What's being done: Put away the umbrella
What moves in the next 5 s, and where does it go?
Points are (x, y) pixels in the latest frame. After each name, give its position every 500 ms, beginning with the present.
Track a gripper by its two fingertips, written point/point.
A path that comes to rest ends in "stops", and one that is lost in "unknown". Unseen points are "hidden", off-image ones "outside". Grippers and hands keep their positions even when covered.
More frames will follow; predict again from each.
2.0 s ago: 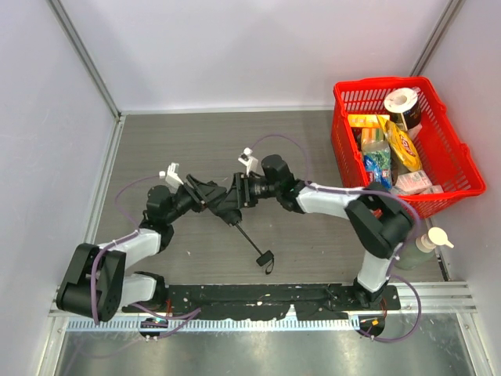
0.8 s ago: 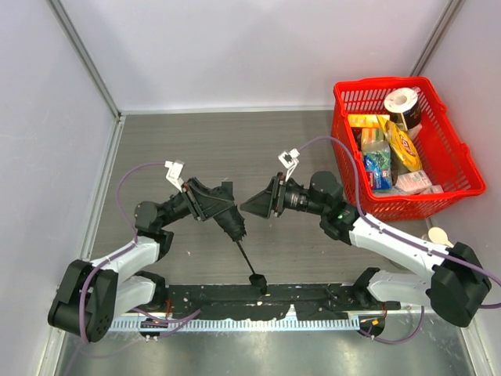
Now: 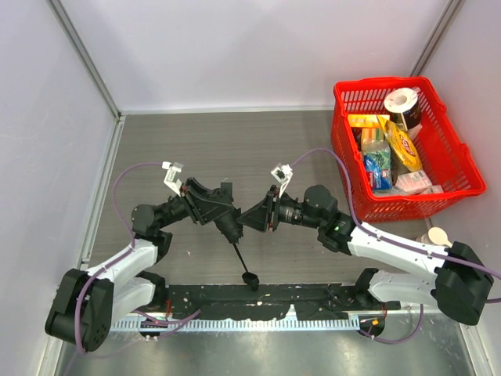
black folding umbrella: (230, 225) (230, 225) (231, 226) (233, 212) (218, 219) (218, 225) (218, 228) (218, 226) (228, 222) (247, 212) (267, 204)
robot's left gripper: (232, 199)/(232, 205) (232, 199)/(231, 205) (234, 201)/(233, 204) (233, 182)/(231, 179) (202, 212)/(205, 200) (197, 223)/(202, 210) (199, 224)/(204, 212) (200, 224)/(204, 211) (209, 218)/(213, 204) (220, 199)/(224, 183) (222, 190)/(230, 179)
robot's right gripper: (238, 218)/(242, 214) (244, 214)/(248, 209) (247, 211)/(253, 205) (266, 209)/(277, 204) (261, 194)/(274, 186) (219, 227)/(229, 214) (206, 235)/(216, 214) (211, 231)/(218, 214) (220, 224)/(225, 213) (232, 210)/(238, 198) (255, 204)/(261, 193)

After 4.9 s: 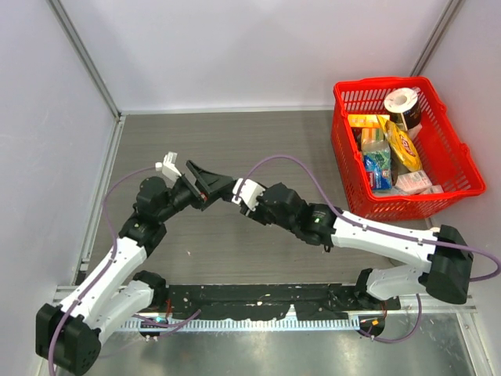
black folding umbrella: (265, 206) (289, 186) (291, 176) (291, 175) (291, 176) (292, 179) (292, 182) (295, 172) (291, 154) (277, 149) (274, 150)
robot's left gripper: (223, 191)/(231, 177) (219, 182)/(228, 183) (241, 174)/(244, 177) (256, 178)/(258, 180) (259, 177)/(259, 177) (258, 202)/(258, 202) (254, 211)/(254, 211) (247, 213)/(257, 218) (207, 167)/(222, 165) (231, 147)/(233, 127) (244, 144)/(241, 126)
robot's right gripper: (251, 206)/(257, 194) (274, 182)/(281, 171) (277, 177)/(284, 165) (276, 176)/(283, 164) (275, 176)/(282, 164) (270, 174)/(277, 163) (274, 186)/(281, 175) (283, 171)/(290, 159) (285, 152)/(290, 140) (272, 143)/(276, 132) (265, 145)/(268, 134)

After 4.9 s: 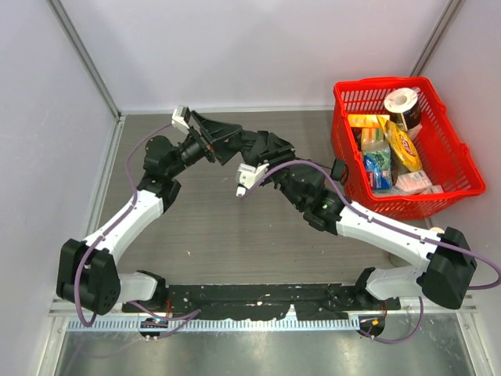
black folding umbrella: (274, 150) (272, 152) (272, 151) (272, 150) (251, 142) (238, 132) (235, 136) (233, 138) (226, 144) (221, 139) (222, 140)
robot's left gripper: (244, 144)/(241, 126) (251, 148)/(249, 131) (253, 143)/(252, 135) (251, 143)/(251, 138) (230, 134)/(231, 132) (217, 123)/(217, 123) (212, 130)/(212, 132) (213, 133)/(211, 133) (220, 137)/(218, 136) (215, 131)/(210, 129) (216, 132)/(212, 130)
robot's right gripper: (265, 145)/(268, 134) (262, 147)/(265, 137) (264, 144)/(267, 133) (264, 146)/(268, 133) (288, 165)/(304, 144) (283, 157)/(309, 147) (339, 160)/(339, 160) (314, 149)/(314, 149) (305, 156)/(307, 156) (245, 180)/(257, 168) (253, 169)/(261, 177)

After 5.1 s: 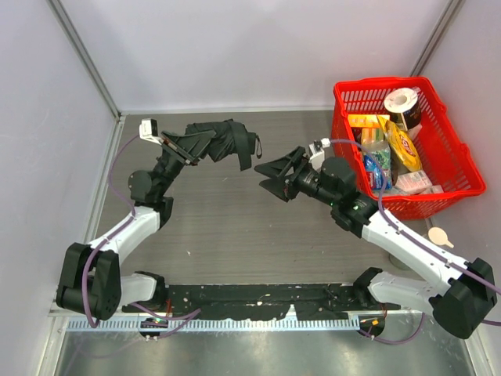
black folding umbrella: (222, 140) (226, 145) (231, 144) (237, 145) (248, 149) (251, 147) (253, 147) (251, 138) (249, 142) (247, 163) (251, 175)
robot's left gripper: (217, 131)/(214, 130) (220, 136)/(219, 136) (225, 134)/(224, 135) (230, 136)/(230, 137) (241, 139)/(240, 140) (246, 137)/(246, 139) (251, 145)/(255, 148) (241, 127)/(244, 128) (240, 133)/(238, 129) (240, 162)/(239, 160) (245, 183)/(244, 183)
robot's right gripper: (256, 167)/(261, 181) (254, 154)/(253, 175) (246, 167)/(245, 182) (246, 168)/(245, 181) (246, 170)/(246, 170) (246, 168)/(246, 168) (245, 159)/(245, 159) (241, 177)/(241, 177) (249, 162)/(249, 162) (247, 148)/(247, 148) (255, 164)/(255, 164)

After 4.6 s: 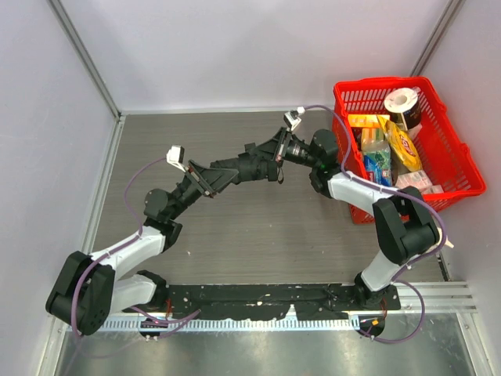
black folding umbrella: (247, 168) (252, 177) (257, 186) (257, 197) (256, 214) (260, 212) (263, 209) (262, 212) (257, 221) (251, 217) (249, 217)
robot's left gripper: (239, 172)/(238, 170) (247, 185)/(245, 186) (250, 191)/(248, 190) (248, 200)/(250, 200) (250, 217)/(253, 214) (252, 218)/(255, 215) (252, 222)/(256, 219) (251, 225)/(256, 221) (249, 222)/(252, 216) (248, 210)/(254, 200) (250, 203)/(251, 202)
robot's right gripper: (248, 152)/(248, 152) (258, 172)/(258, 172) (266, 166)/(266, 166) (262, 176)/(262, 176) (266, 200)/(266, 200) (272, 201)/(272, 201) (277, 189)/(277, 189) (274, 200)/(274, 200) (270, 216)/(270, 216) (260, 220)/(260, 220) (260, 217)/(260, 217)

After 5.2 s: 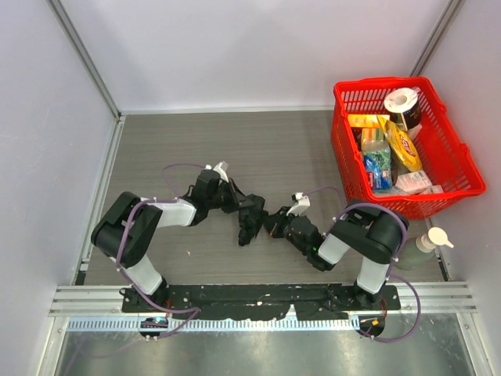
black folding umbrella: (250, 219) (254, 220) (257, 223) (255, 224) (254, 224) (255, 224) (255, 223) (256, 224) (261, 223) stops
robot's left gripper: (251, 203)/(251, 203) (254, 205)/(254, 205) (254, 207)/(255, 207) (251, 208)/(251, 208) (250, 208)/(250, 208) (250, 209)/(250, 209) (250, 208)/(250, 208) (244, 216)/(257, 211) (253, 214)/(264, 206) (254, 215)/(264, 203) (251, 222)/(262, 205)
robot's right gripper: (263, 217)/(263, 217) (265, 218)/(265, 218) (269, 218)/(269, 218) (262, 209)/(278, 210) (250, 222)/(270, 215) (242, 233)/(261, 224) (253, 223)/(259, 221) (254, 227)/(259, 226) (261, 225)/(266, 224) stops

